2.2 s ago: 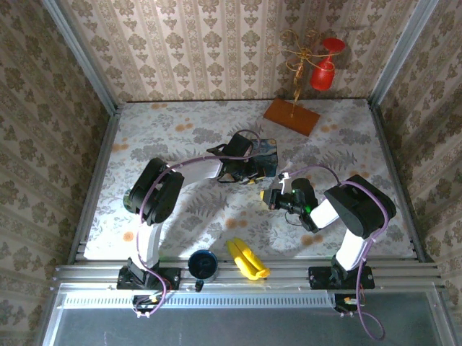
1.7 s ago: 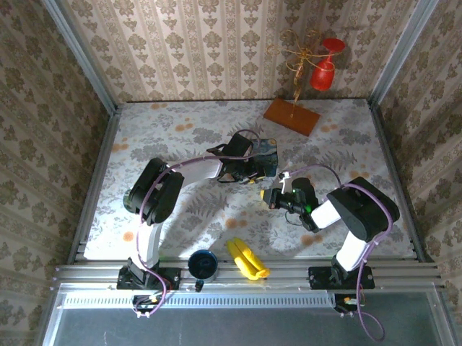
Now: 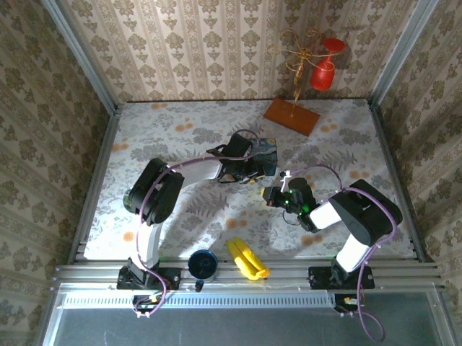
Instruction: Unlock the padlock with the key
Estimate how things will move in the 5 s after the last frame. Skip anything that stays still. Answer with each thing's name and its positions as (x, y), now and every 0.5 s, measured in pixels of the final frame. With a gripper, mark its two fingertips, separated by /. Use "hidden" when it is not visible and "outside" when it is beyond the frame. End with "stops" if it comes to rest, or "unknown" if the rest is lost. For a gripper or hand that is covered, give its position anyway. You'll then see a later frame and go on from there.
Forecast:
small black padlock: (256, 181) (256, 181) (257, 180) (259, 179) (261, 178) (261, 178) (261, 177) (261, 177) (261, 175) (260, 173) (259, 171)
small key: (261, 189) (263, 188) (263, 187) (265, 187) (267, 186) (268, 185) (266, 185) (265, 180) (264, 178) (263, 176) (263, 174)
robot's left gripper: (258, 178)/(262, 175) (258, 178)/(263, 176) (258, 178)/(263, 176) (260, 177)/(265, 175) (263, 176)/(267, 173) (264, 176)/(268, 173) (263, 175)/(267, 172) (263, 175)/(267, 172) (263, 173)/(267, 170) (262, 171)/(266, 168) (261, 169)/(265, 165)
robot's right gripper: (264, 189)/(264, 189) (265, 188)/(265, 188) (266, 188)/(266, 188) (268, 188)/(268, 188) (270, 187)/(270, 187) (271, 186)/(271, 186) (269, 184)/(269, 184) (267, 181)/(267, 181) (266, 179)/(266, 179) (265, 176)/(265, 176) (263, 173)/(263, 173)

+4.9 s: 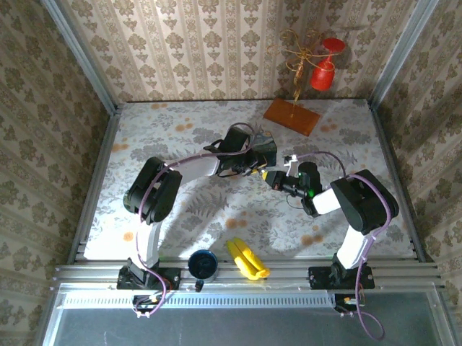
small key: (263, 174) (263, 175) (265, 176) (267, 177) (271, 179) (268, 178) (265, 177) (263, 176) (263, 173) (263, 170) (263, 169)
robot's left gripper: (261, 169)/(265, 166) (260, 171)/(264, 167) (265, 173)/(269, 170) (265, 173)/(269, 170) (265, 174)/(269, 170) (265, 174)/(269, 171) (263, 174)/(267, 170) (261, 181)/(274, 169) (255, 180)/(266, 171) (254, 169)/(260, 164) (257, 168)/(261, 164)
robot's right gripper: (263, 174)/(263, 174) (262, 176)/(262, 176) (266, 177)/(271, 178) (269, 175)/(276, 176) (274, 179)/(278, 180) (268, 180)/(272, 181) (267, 178)/(267, 178) (264, 176)/(264, 176) (264, 172)/(264, 172) stops

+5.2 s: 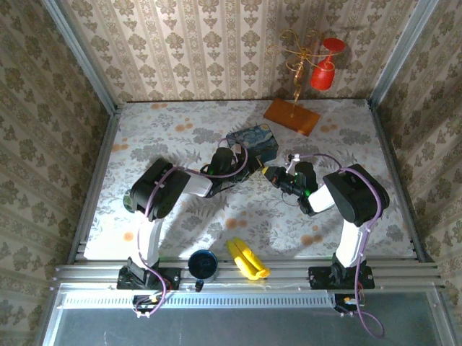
small black padlock: (259, 166) (259, 163) (259, 163) (258, 162) (257, 162) (257, 162) (256, 162) (256, 162) (256, 161) (260, 158) (266, 159)
robot's right gripper: (264, 170)/(264, 170) (264, 169)/(264, 170) (270, 166)/(274, 168) (264, 171)/(270, 170) (261, 174)/(268, 172) (261, 173)/(268, 171) (260, 173)/(267, 170) (262, 172)/(267, 170) (265, 171)/(265, 171) (267, 170)/(267, 170) (269, 165)/(269, 165)

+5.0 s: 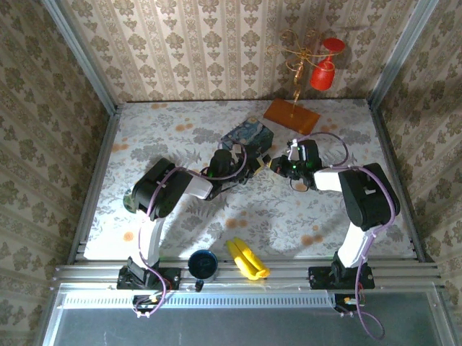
blue painted box: (247, 141) (243, 141) (247, 146) (247, 151) stops
small black padlock: (266, 159) (263, 159) (263, 166) (256, 173) (253, 180) (252, 180) (250, 180) (247, 180) (245, 182) (247, 182) (250, 181)
small key: (269, 162) (266, 163) (265, 169) (259, 176) (256, 181) (255, 179) (254, 179) (251, 179) (248, 180) (250, 181) (253, 180)
robot's left gripper: (263, 165)/(263, 165) (253, 174)/(260, 162) (237, 168)/(253, 157) (219, 161)/(240, 154) (214, 159)/(236, 151) (210, 144)/(234, 141) (206, 154)/(230, 154) stops
robot's right gripper: (270, 165)/(270, 165) (267, 165)/(267, 165) (266, 172)/(266, 172) (258, 181)/(258, 181) (257, 178)/(262, 180) (257, 175)/(263, 176) (252, 177)/(259, 179) (246, 177)/(254, 179) (246, 181)/(255, 181) (249, 179)/(254, 179) (255, 177)/(256, 177)

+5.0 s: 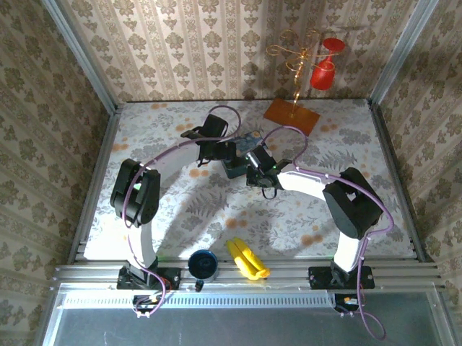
small black padlock: (250, 181) (252, 180) (257, 180) (258, 180) (259, 179) (260, 178) (261, 177) stops
small key: (253, 180) (255, 179) (259, 178) (260, 178) (261, 177) (262, 176) (263, 175) stops
robot's right gripper: (255, 177)/(256, 177) (259, 176)/(259, 176) (261, 176)/(261, 176) (261, 176)/(261, 176) (264, 177)/(264, 177) (265, 175)/(265, 175) stops

